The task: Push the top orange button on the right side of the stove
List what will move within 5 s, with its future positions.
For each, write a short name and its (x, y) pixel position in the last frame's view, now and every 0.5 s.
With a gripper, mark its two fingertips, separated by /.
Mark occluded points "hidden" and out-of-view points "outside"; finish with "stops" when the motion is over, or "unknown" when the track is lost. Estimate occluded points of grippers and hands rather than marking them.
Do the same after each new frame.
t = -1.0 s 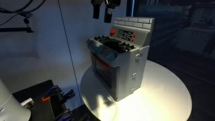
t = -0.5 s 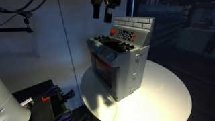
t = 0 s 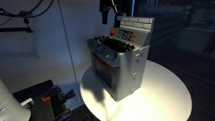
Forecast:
black robot gripper: (105, 24)/(117, 27) (117, 29)/(128, 33) (121, 31)/(132, 35) (122, 32)/(132, 36) (124, 36)/(134, 40) (128, 37)/(138, 41) (130, 36)/(140, 40) (131, 37)/(141, 40) stops

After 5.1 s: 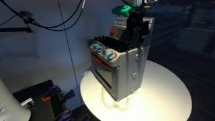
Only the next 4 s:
black robot gripper: (131, 38)/(141, 42) (132, 38)/(142, 42) (132, 38)/(142, 42) (132, 38)/(143, 42) (133, 38)/(143, 42) (132, 38)/(142, 42) (129, 39)/(139, 43) (124, 39)/(134, 43) (120, 37)/(130, 40)

